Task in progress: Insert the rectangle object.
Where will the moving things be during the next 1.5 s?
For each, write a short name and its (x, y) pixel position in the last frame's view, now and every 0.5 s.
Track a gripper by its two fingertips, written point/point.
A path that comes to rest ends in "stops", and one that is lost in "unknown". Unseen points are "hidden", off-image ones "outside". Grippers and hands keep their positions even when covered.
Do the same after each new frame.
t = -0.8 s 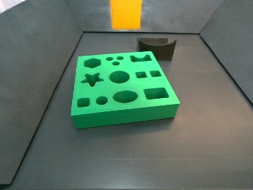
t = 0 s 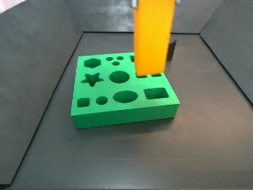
orange rectangular block: (153, 28) (162, 42) (164, 54) (163, 62)
robot gripper: (134, 8)/(178, 4) (146, 29)/(184, 26) (149, 44)/(185, 42) (149, 53)/(183, 51)

